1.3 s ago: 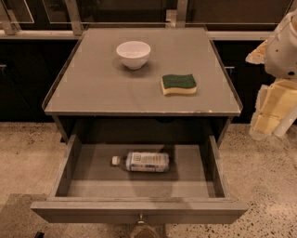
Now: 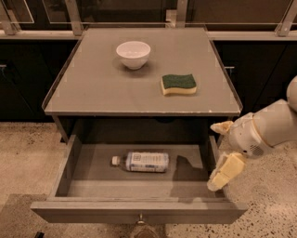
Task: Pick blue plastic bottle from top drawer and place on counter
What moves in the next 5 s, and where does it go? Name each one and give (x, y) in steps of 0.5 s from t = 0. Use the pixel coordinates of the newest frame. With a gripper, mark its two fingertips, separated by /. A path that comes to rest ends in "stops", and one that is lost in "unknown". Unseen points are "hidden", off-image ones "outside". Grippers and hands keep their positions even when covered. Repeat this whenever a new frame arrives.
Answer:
robot gripper with yellow fingers: (211, 127)/(211, 187) (207, 126)/(203, 186) (204, 126)/(195, 185) (198, 133)/(186, 188) (190, 133)/(176, 185) (182, 131)/(167, 180) (175, 132)/(159, 179) (169, 134)/(152, 180) (161, 135)/(145, 182) (157, 140)/(145, 178) (153, 145)/(145, 173)

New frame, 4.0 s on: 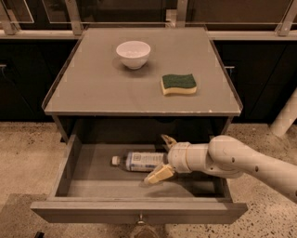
clear plastic bottle with blue and white label: (142, 162) (142, 162) (142, 161) (141, 161) (140, 161) (137, 160) (130, 144) (125, 127) (121, 118) (113, 101) (108, 88)
robot gripper with yellow fingers: (161, 135)/(145, 182) (157, 140)/(145, 178) (153, 145)/(145, 173) (150, 149)/(144, 171) (148, 151)/(143, 171) (147, 148)/(141, 170) (139, 129)/(135, 153) (132, 112)/(129, 135) (127, 101)/(124, 126) (119, 83)/(116, 108) (112, 70)/(111, 93)

